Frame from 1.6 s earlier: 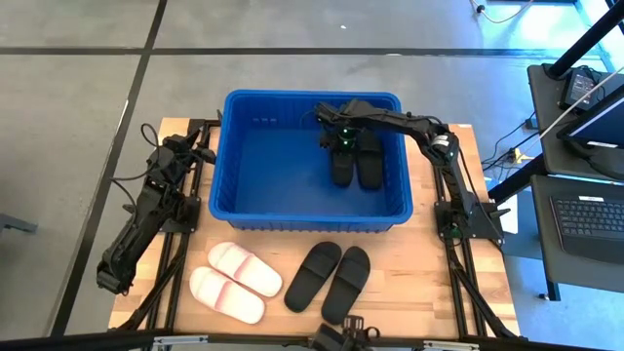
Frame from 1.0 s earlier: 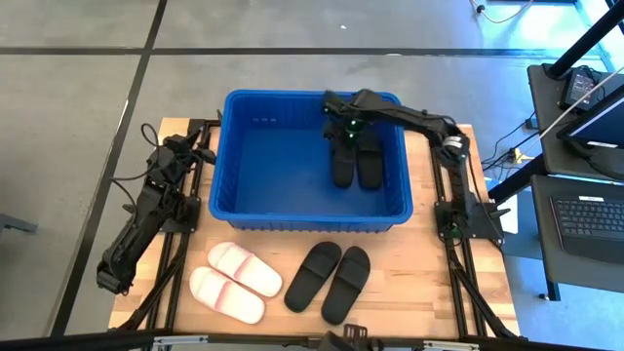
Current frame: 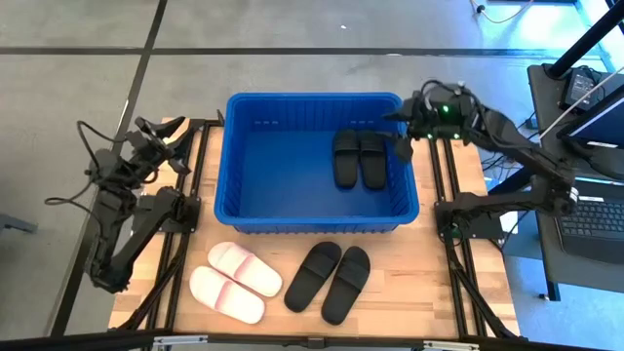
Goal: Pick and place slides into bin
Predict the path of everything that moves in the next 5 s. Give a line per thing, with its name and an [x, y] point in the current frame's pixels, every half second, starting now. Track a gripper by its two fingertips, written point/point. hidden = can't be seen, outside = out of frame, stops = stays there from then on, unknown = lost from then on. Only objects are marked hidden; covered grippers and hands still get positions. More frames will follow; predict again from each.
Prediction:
robot's left gripper: [185, 116]/[193, 125] [189, 103]/[194, 116] [217, 86]/[220, 101] [290, 134]/[289, 150] [316, 215]/[312, 229] [319, 258]/[314, 269] [322, 268]/[316, 279] [320, 265]/[315, 276] [323, 261]/[321, 267] [323, 265]/[323, 265] [322, 266]/[322, 266]
robot's right gripper: [377, 133]/[382, 118] [394, 139]/[399, 125] [394, 142]/[400, 128] [395, 146]/[400, 132] [397, 152]/[401, 137] [397, 152]/[401, 137] [397, 153]/[401, 138] [397, 160]/[401, 145] stops

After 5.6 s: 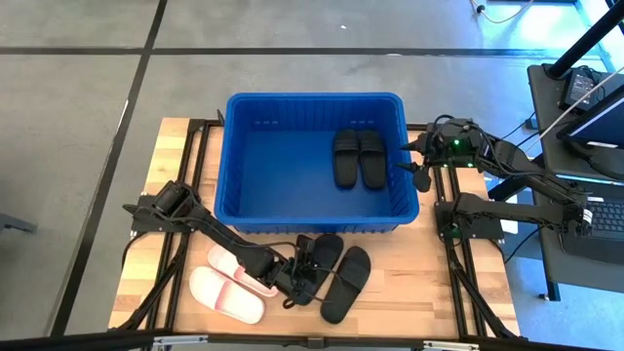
black slide sandal: [317, 269] [316, 267] [316, 265] [315, 268] [306, 282] [295, 232] [286, 164] [273, 157] [261, 154] stops
robot's left gripper: [321, 261]/[319, 268] [316, 248]/[314, 255] [316, 251]/[315, 258] [316, 256]/[315, 256] [309, 265]/[309, 265] [308, 235]/[308, 235] [274, 145]/[274, 145] [266, 138]/[266, 138] [253, 141]/[253, 141] [252, 136]/[252, 136] [256, 139]/[256, 139]
robot's right gripper: [396, 164]/[400, 150] [396, 164]/[400, 150] [396, 164]/[400, 150] [396, 164]/[400, 150] [396, 163]/[400, 149] [396, 157]/[401, 142] [394, 152]/[399, 138] [394, 140]/[402, 127] [393, 136]/[401, 123] [387, 136]/[395, 124] [386, 137]/[394, 125]

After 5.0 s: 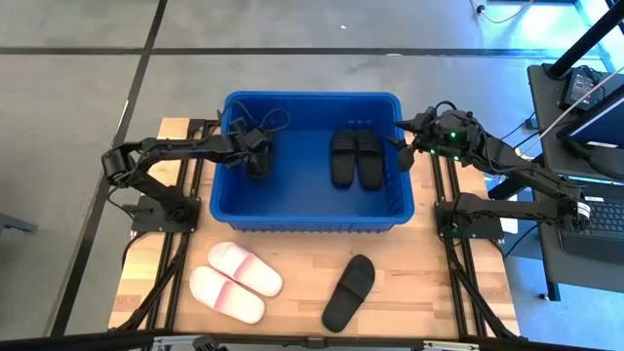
robot's left gripper: [256, 139]/[256, 139] [251, 133]/[253, 136] [255, 139]/[258, 145] [256, 140]/[260, 147] [258, 141]/[264, 150] [289, 148]/[293, 158] [323, 158]/[323, 171] [324, 216]/[321, 231] [335, 248]/[331, 262] [335, 249]/[331, 264] [323, 229]/[320, 244]

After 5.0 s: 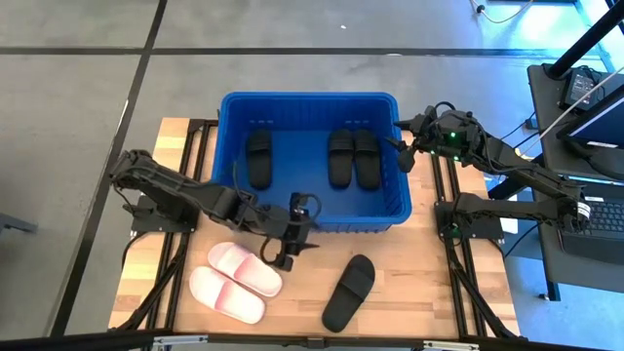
black slide sandal: [349, 292] [349, 292] [349, 292] [349, 292] [351, 292] [354, 290] [354, 290] [354, 293] [348, 304] [342, 278] [328, 215]
robot's left gripper: [323, 229]/[320, 244] [321, 224]/[319, 239] [322, 223]/[321, 237] [341, 270]/[338, 284] [353, 270]/[351, 282] [355, 269]/[354, 281] [357, 270]/[356, 282] [357, 276]/[357, 280] [357, 280]/[357, 280] [353, 274]/[353, 274] [307, 169]/[307, 169]
robot's right gripper: [386, 138]/[394, 125] [386, 139]/[393, 126] [386, 143]/[393, 130] [383, 146]/[390, 133] [384, 152]/[391, 139] stops

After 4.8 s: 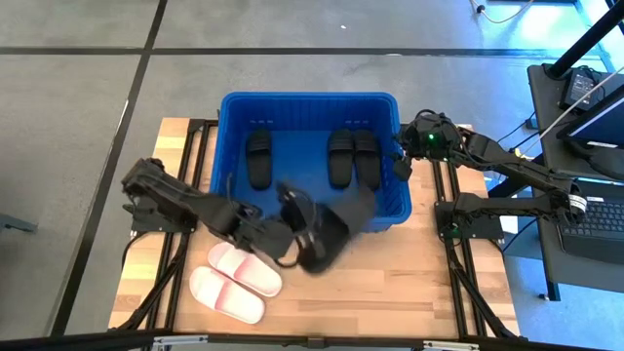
black slide sandal: [337, 230] [314, 191] [293, 158] [286, 151] [284, 151] [284, 153] [284, 155] [285, 156] [288, 157] [285, 157] [282, 156]
robot's left gripper: [332, 203]/[332, 203] [284, 141]/[284, 141] [290, 141]/[290, 142] [280, 134]/[280, 134] [273, 135]/[273, 135] [275, 139]/[275, 139] [276, 140]/[278, 142] [277, 141]/[280, 143] [274, 141]/[280, 147] [271, 142]/[277, 149] [269, 134]/[275, 141]
robot's right gripper: [384, 152]/[391, 139] [383, 150]/[390, 136] [382, 139]/[390, 126] [382, 133]/[391, 121] stops

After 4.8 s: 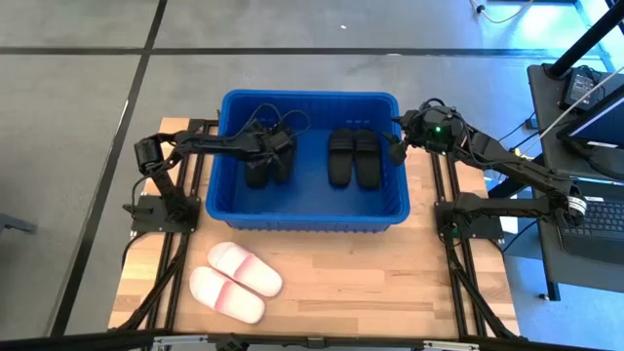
robot's left gripper: [270, 135]/[275, 142] [270, 135]/[276, 142] [271, 141]/[278, 147] [272, 143]/[278, 149] [278, 141]/[284, 147] [305, 140]/[310, 147] [299, 137]/[305, 144] [290, 138]/[296, 144] [287, 138]/[294, 144] [286, 136]/[293, 142] [295, 124]/[302, 131]

